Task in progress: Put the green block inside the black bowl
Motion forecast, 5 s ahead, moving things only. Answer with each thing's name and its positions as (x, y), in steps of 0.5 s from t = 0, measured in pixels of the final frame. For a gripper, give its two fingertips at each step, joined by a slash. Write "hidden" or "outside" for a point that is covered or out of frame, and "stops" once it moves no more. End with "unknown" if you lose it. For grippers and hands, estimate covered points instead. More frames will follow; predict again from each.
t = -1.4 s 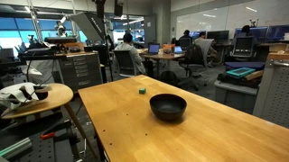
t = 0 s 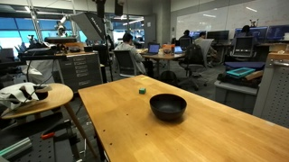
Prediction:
gripper: (119, 15)/(102, 18) (127, 29)/(110, 29) (129, 47)/(113, 46) (131, 61)/(116, 60) (132, 71)/(119, 69) (134, 77)/(122, 74) (139, 83)/(127, 81) (144, 86)/(132, 84) (147, 88)/(135, 86) (147, 90)/(136, 89) (145, 91)/(139, 91)

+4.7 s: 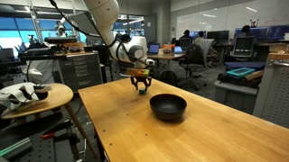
green block: (142, 91) (143, 91) (148, 88) (155, 86) (162, 84) (169, 83) (166, 92) (164, 100) (164, 107) (162, 109) (162, 109)
gripper: (146, 91)/(137, 90) (145, 91)/(140, 91) (151, 89)/(145, 88) (161, 79)/(155, 79) (170, 77)/(164, 76) (174, 83)/(167, 83) (170, 92)/(163, 90) (168, 101)/(162, 99) (169, 107)/(163, 103) (175, 105)/(164, 97) (178, 93)/(166, 87)

